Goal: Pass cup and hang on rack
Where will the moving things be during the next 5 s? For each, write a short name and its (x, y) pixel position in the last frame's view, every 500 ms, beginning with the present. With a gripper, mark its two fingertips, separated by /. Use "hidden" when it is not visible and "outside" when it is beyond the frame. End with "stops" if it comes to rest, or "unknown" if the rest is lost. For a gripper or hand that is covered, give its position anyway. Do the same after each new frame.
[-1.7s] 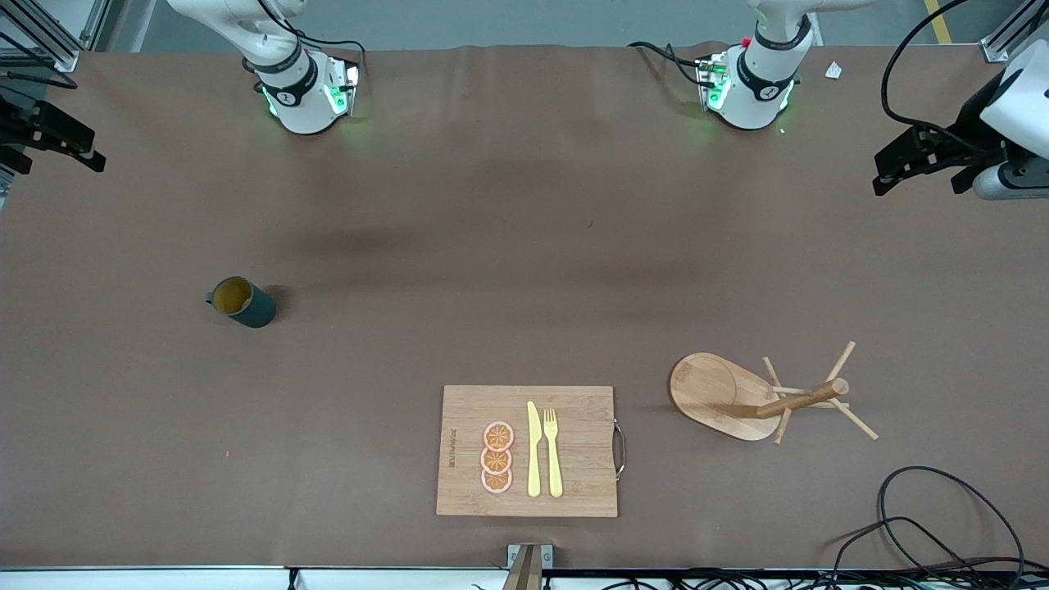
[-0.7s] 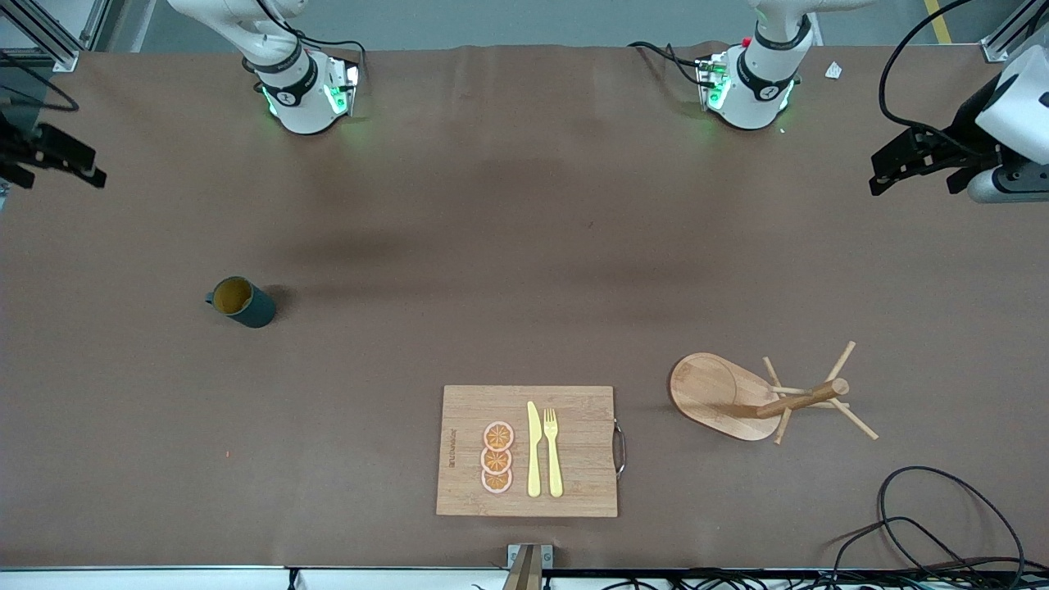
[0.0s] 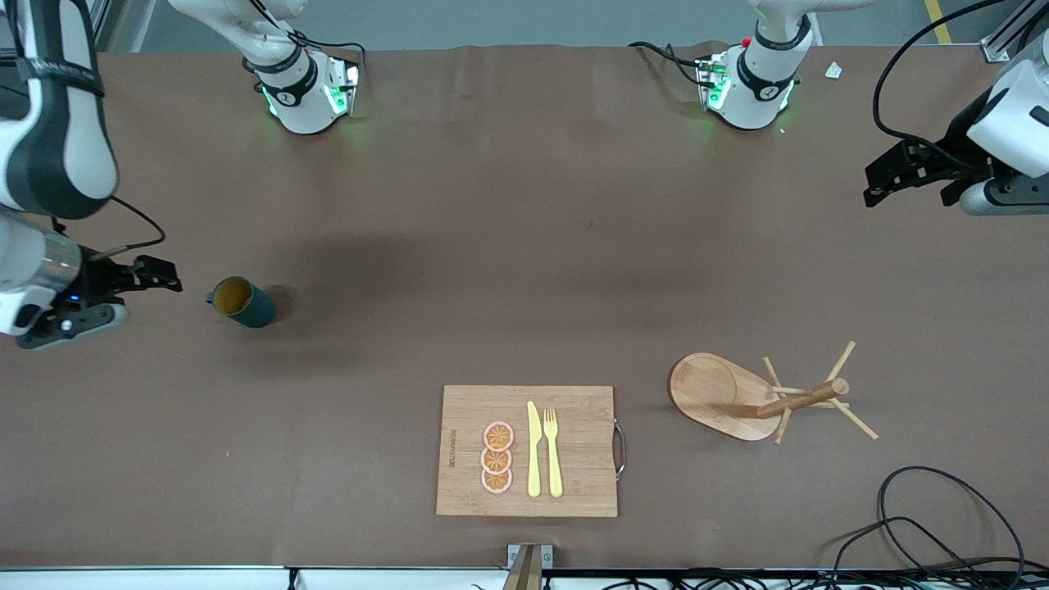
dark teal cup: (243, 302) (243, 302) (243, 302) (247, 299) (295, 298) (426, 285) (512, 281) (535, 282) (533, 286) stops
robot's left gripper: (870, 201)/(940, 200) (872, 198)/(943, 197) (893, 194)/(964, 190) (899, 194)/(970, 189) (899, 194)/(970, 189) (900, 194)/(971, 189) (899, 191)/(971, 186) (902, 193)/(975, 188) (896, 214)/(967, 210) stops
robot's right gripper: (123, 304)/(176, 286) (179, 322)/(219, 295) (200, 326)/(232, 302) (226, 313)/(229, 311) (266, 310)/(268, 309) (411, 289)/(413, 289) (499, 286)/(501, 286) (517, 285)/(519, 285) (516, 287)/(518, 287) (510, 290)/(521, 289) (479, 295)/(524, 291)

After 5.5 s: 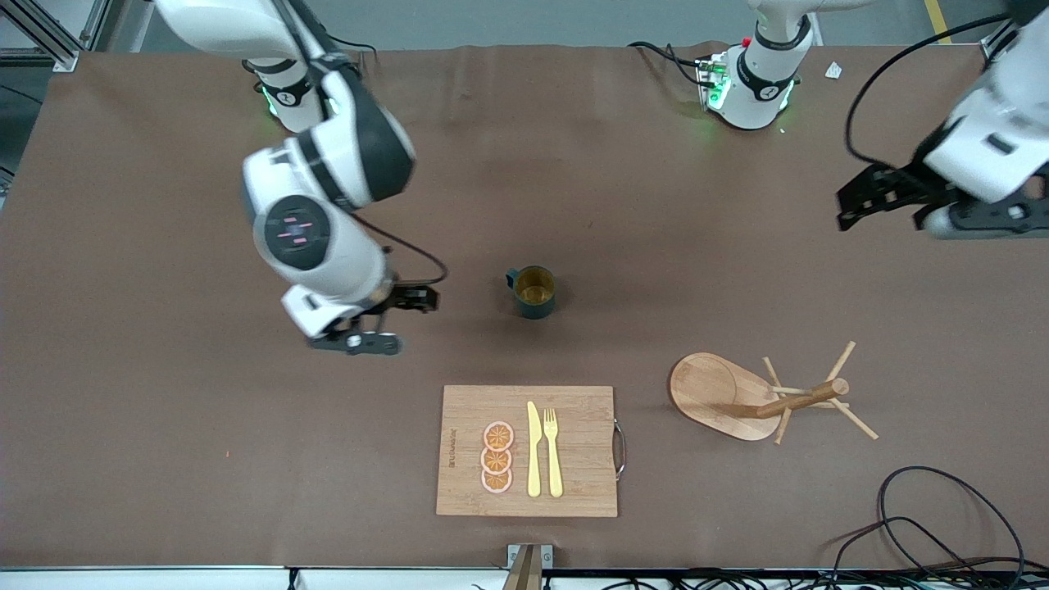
dark teal cup: (533, 292) (533, 292) (533, 292) (533, 292) (533, 292) (533, 292) (533, 292) (533, 293) (549, 300) (584, 314) (620, 327)
robot's left gripper: (843, 225)/(912, 224) (668, 255)/(729, 245) (526, 259)/(574, 242) (482, 258)/(521, 236) (492, 275)/(525, 250) (498, 276)/(523, 253) (507, 283)/(526, 264) (511, 285)/(527, 270) (513, 285)/(520, 279) (536, 310)/(545, 303) (592, 313)/(601, 304)
robot's right gripper: (370, 302)/(423, 306) (206, 310)/(262, 307) (128, 285)/(187, 282) (102, 277)/(160, 277) (89, 280)/(149, 283) (94, 278)/(153, 281) (84, 252)/(144, 258) (67, 209)/(130, 215) (61, 198)/(124, 204) (56, 187)/(119, 194) (52, 178)/(116, 185)

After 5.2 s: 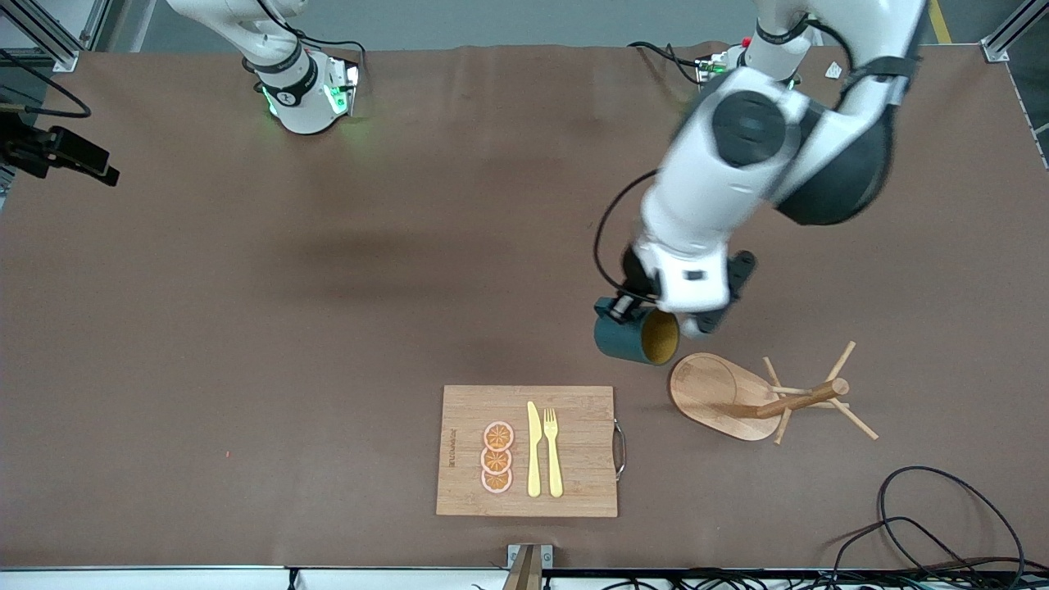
dark teal cup: (634, 333) (667, 344) (700, 356) (732, 368) (748, 377) (761, 386) (765, 389) stops
robot's left gripper: (616, 316)/(624, 306) (699, 332)/(702, 319) (718, 357)/(719, 344) (748, 366)/(748, 353) (773, 378)/(772, 364) (788, 387)/(785, 374) (801, 390)/(799, 377) (798, 391)/(795, 379) (803, 401)/(797, 370) (804, 406)/(795, 359) (762, 380)/(768, 326)
robot's right gripper: (49, 172)/(114, 179) (31, 167)/(99, 173) stops

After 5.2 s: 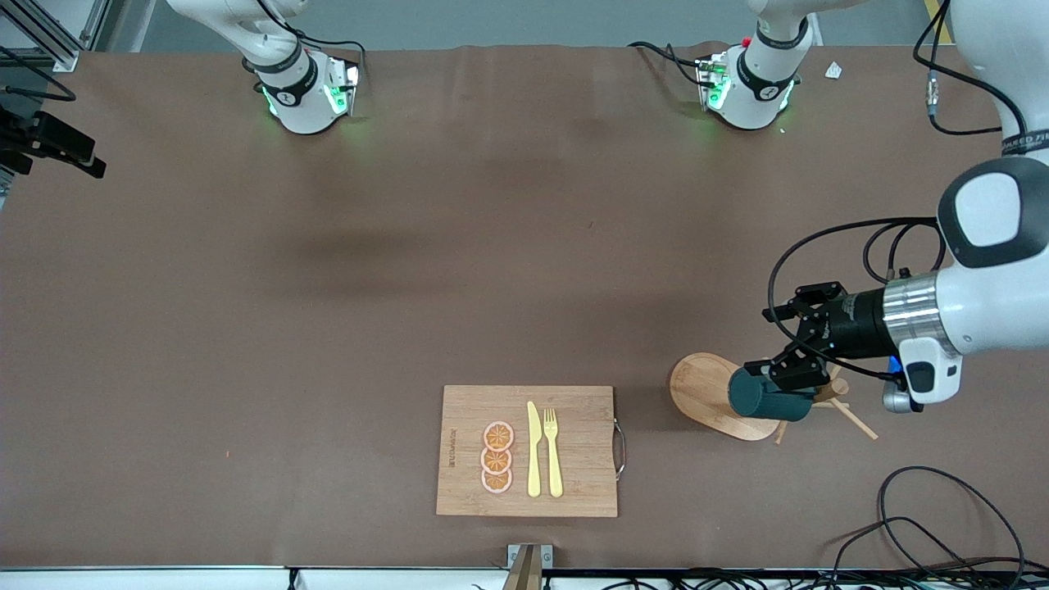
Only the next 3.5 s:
robot's left gripper: (750, 368)/(765, 318) (761, 356)/(803, 322) (819, 300)/(882, 278) (883, 228)/(957, 215) (868, 174)/(937, 167) (877, 158)/(947, 157) stops

